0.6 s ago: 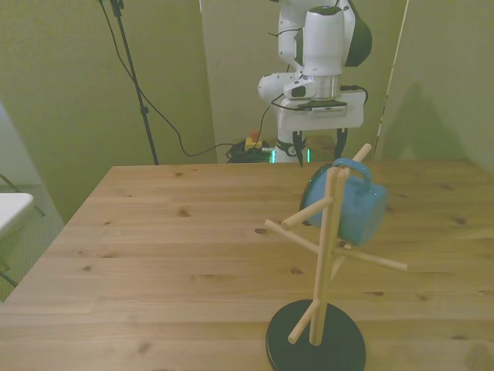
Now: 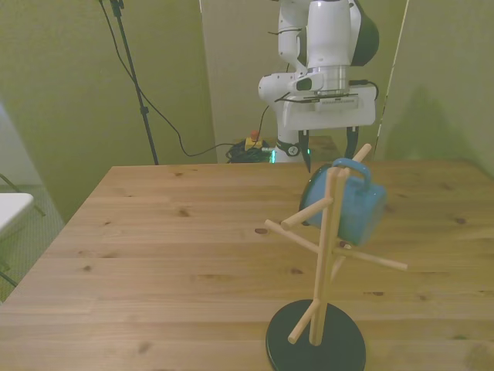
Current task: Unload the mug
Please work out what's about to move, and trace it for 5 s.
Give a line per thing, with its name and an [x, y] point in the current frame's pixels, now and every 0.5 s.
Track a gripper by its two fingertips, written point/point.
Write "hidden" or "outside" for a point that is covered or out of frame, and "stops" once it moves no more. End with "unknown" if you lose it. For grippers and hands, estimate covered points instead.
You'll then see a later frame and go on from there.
blue enamel mug: [343, 203] [343, 203] [343, 203] [343, 203] [343, 203] [342, 203] [343, 203] [343, 203] [338, 202] [328, 193] [336, 180]
gripper: [311, 168]/[345, 166] [310, 159]/[353, 155] [314, 160]/[361, 152] [304, 165]/[354, 153] [323, 183]/[372, 166] [318, 193]/[367, 176] [317, 196]/[365, 178] [321, 199]/[368, 181] [334, 196]/[356, 187] [345, 185]/[348, 184] [352, 170]/[352, 170]

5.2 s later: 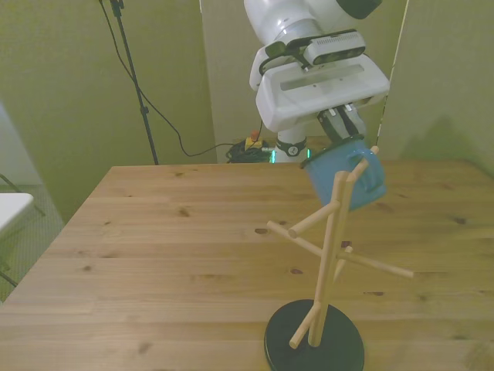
blue enamel mug: [344, 175] [386, 176] [402, 168] [416, 177] [399, 188] [357, 196] [311, 203] [266, 211] [264, 221] stops
wooden mug tree: [331, 268] [343, 266] stops
gripper: [365, 168]/[365, 168] [404, 168]/[404, 168] [413, 156]/[413, 156] [433, 159]/[433, 159] [419, 180]/[419, 180] [354, 197]/[354, 197] [297, 202]/[297, 202] [285, 210]/[285, 210] [281, 222]/[281, 222] [282, 223]/[282, 223] [269, 211]/[284, 211]

